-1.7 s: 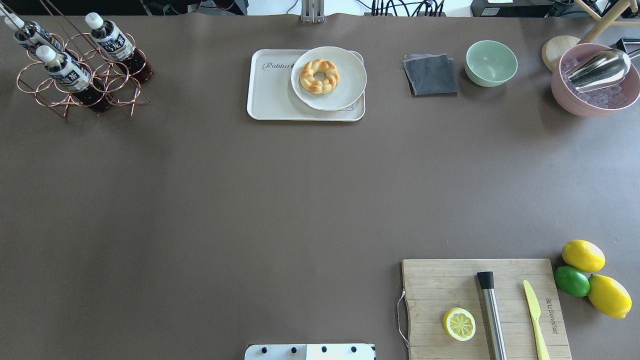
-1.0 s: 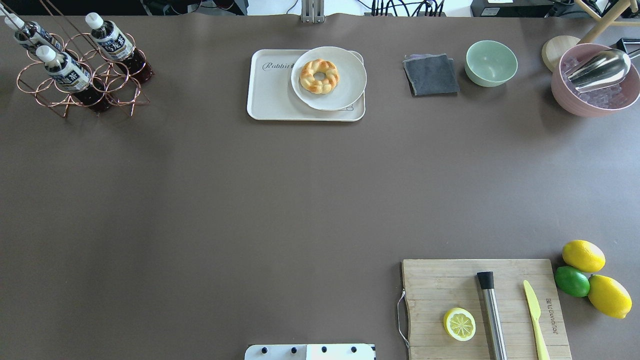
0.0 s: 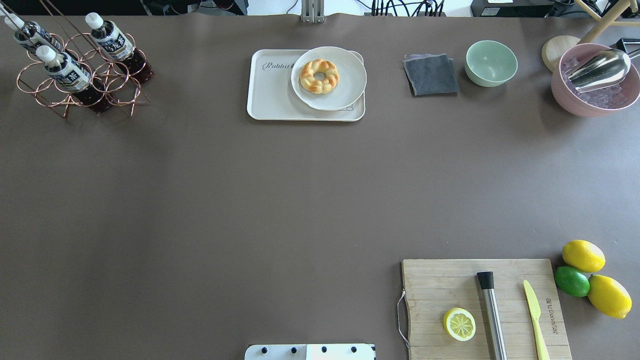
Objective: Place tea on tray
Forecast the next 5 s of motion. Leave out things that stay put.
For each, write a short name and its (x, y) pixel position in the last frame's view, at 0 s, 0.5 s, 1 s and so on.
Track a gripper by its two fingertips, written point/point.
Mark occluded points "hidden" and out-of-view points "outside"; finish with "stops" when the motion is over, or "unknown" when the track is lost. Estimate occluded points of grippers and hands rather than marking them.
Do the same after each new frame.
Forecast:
robot's left gripper: outside outside outside outside outside outside outside outside/(15, 81) outside/(39, 68) (33, 62)/(73, 68) (28, 51)/(70, 61)

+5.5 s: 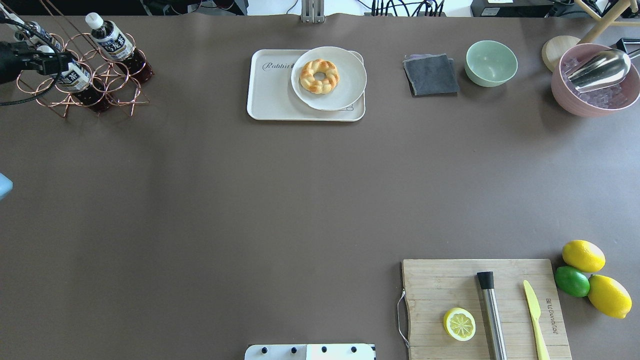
tea bottle with white cap: (76, 82) (76, 82) (76, 82) (76, 82) (76, 82) (70, 77) (58, 67) (42, 54) (26, 45) (39, 44) (124, 61)
robot's left gripper: (20, 37)/(62, 50) (25, 41)/(65, 51) (28, 42)/(66, 51) (27, 44)/(65, 52) (37, 47)/(59, 52) (43, 49)/(56, 52) (34, 42)/(48, 45) outside/(12, 12) outside outside (90, 10)/(107, 11)

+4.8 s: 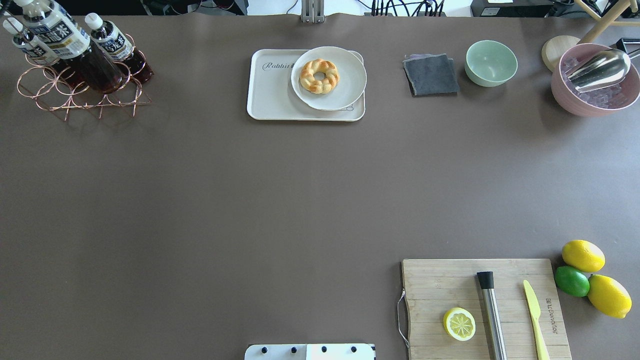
tea bottle with white cap: (72, 45) (214, 92) (285, 133) (304, 157) (307, 165) (310, 173) stops
robot's left gripper: outside (194, 51)/(210, 54) (279, 105)/(294, 112) (305, 135)/(320, 143) (305, 142)/(319, 150) (311, 152)/(325, 160) (308, 154)/(321, 162) (307, 154)/(321, 162) (298, 150)/(327, 167) (288, 130)/(329, 154) (220, 90)/(258, 111)

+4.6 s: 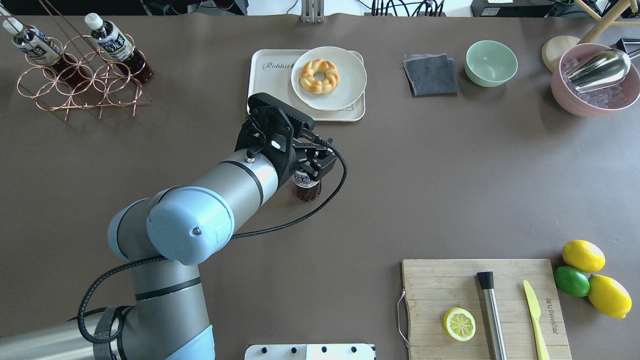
robot's left gripper: (286, 125)/(326, 148) (203, 84)/(240, 104) (67, 77)/(101, 97) outside/(11, 124) outside outside outside outside outside stops
robot's right gripper: outside outside outside outside outside outside outside (556, 103)/(597, 101) (416, 105)/(457, 104) (342, 141)/(387, 140) (273, 175)/(323, 169)

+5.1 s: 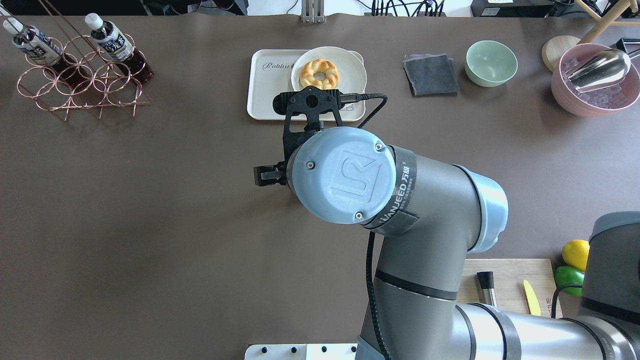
robot's right gripper: (268, 177)/(319, 171) (271, 162)/(318, 158) (281, 155)/(324, 152) (285, 155)/(325, 152) (285, 156)/(325, 153) (285, 157)/(325, 154) (284, 156)/(323, 152) (293, 152)/(314, 150) (295, 145)/(312, 144) (301, 97)/(317, 97) (266, 35)/(283, 36)

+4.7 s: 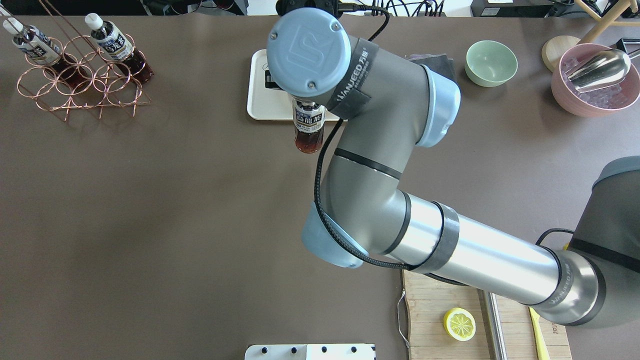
robot's right gripper: (290, 68)/(306, 68) (256, 23)/(272, 24) (251, 18)/(266, 20) (254, 18)/(268, 20) (255, 20)/(269, 22) (256, 25)/(269, 27) (255, 28)/(269, 30) (243, 29)/(274, 32) (236, 12)/(276, 16) outside (381, 12)/(428, 11)

